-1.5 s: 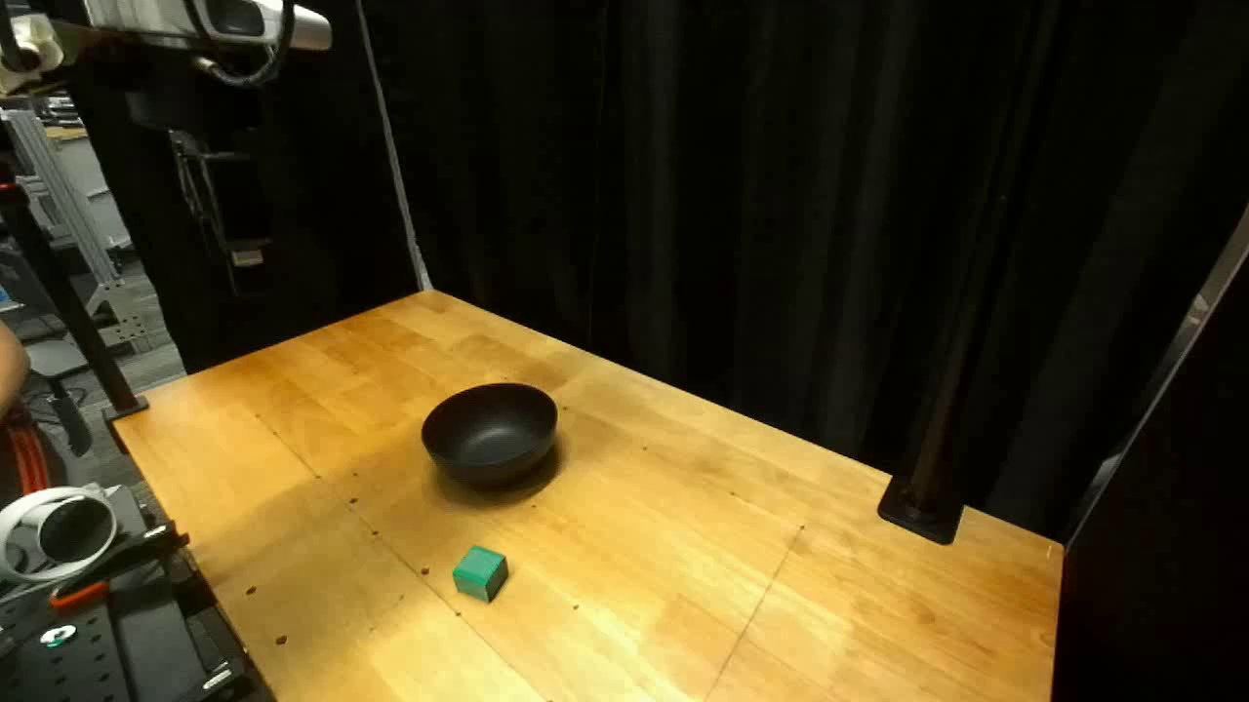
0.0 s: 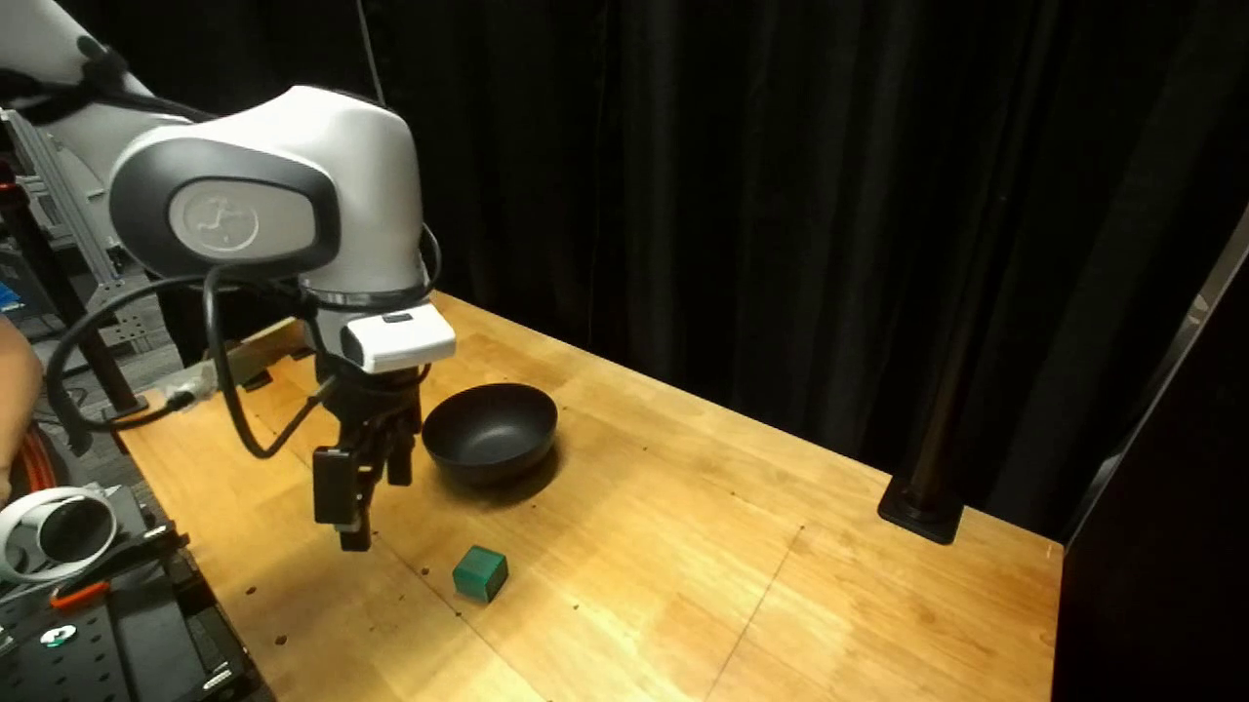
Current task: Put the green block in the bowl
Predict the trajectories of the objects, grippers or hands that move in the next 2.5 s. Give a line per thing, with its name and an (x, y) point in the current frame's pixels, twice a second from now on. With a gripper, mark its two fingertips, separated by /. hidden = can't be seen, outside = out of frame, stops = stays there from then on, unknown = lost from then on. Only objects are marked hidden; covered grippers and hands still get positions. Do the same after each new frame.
green block: (480, 573) (480, 573) (485, 575) (489, 529) (481, 441) (474, 386)
gripper: (360, 548)/(400, 489) (420, 585)/(469, 524) (467, 605)/(501, 561) (477, 572)/(500, 545) (484, 453)/(503, 425) (453, 411)/(474, 371)

